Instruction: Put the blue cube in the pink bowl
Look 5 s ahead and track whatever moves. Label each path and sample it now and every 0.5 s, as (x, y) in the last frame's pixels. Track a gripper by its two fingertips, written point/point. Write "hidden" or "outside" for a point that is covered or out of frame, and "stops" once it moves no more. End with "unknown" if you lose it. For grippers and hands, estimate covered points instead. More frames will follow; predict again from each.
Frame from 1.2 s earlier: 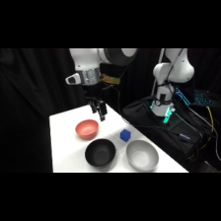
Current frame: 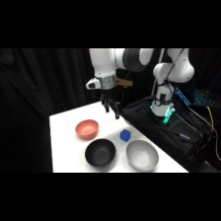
blue cube: (125, 135) (125, 135) (125, 135) (125, 135) (125, 135) (125, 135) (125, 134) (124, 132) (123, 131) (119, 125) (111, 116)
robot gripper: (107, 112)/(117, 118) (112, 116)/(122, 123) (116, 121)/(127, 127) (119, 125)/(129, 132) (120, 128)/(130, 135) (121, 131)/(130, 137) (121, 131)/(130, 137) (121, 130)/(128, 135) (120, 128)/(127, 132) (116, 122)/(122, 126) (108, 114)/(114, 118)

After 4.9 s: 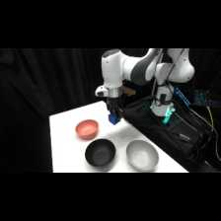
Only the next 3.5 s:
blue cube: (114, 118) (102, 110) (90, 110) (86, 115) (84, 121) (84, 128) (86, 131) (87, 131)
robot gripper: (111, 116)/(117, 120) (100, 109)/(105, 113) (88, 109)/(92, 113) (84, 113)/(87, 117) (83, 119)/(85, 124) (82, 123)/(84, 126) (78, 115)/(80, 120) (77, 108)/(79, 113)

